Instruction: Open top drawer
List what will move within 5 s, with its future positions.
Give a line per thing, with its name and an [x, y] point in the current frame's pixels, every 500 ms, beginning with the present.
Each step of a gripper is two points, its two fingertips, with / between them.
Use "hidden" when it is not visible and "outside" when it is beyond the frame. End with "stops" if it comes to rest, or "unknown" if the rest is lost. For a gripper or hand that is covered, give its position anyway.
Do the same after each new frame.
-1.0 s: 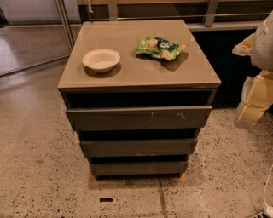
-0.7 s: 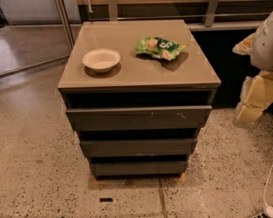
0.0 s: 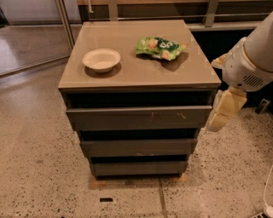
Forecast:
yellow-fingered robot gripper: [212, 129]/[212, 64] [191, 133]/[192, 75] [181, 138]/[181, 85] [175, 142]/[175, 94] [172, 143]/[174, 98] [174, 144]/[175, 98] [175, 143]/[176, 98] [174, 141]/[175, 99] [173, 139]/[174, 100] [168, 138]/[170, 101] [168, 138]/[170, 102]

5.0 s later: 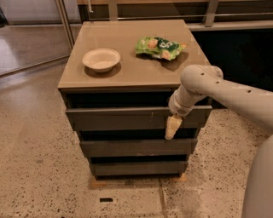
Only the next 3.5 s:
dark gray drawer: [139, 113] [139, 113] [139, 114] [139, 117] [139, 120] [139, 122] [139, 127] [139, 131]
yellow-fingered robot gripper: [168, 138]/[170, 102] [169, 140]/[170, 103] [170, 142]/[170, 104] [171, 146]/[169, 108] [172, 149]/[169, 111] [172, 152]/[169, 114] [173, 159]/[167, 119] [174, 162]/[166, 123]

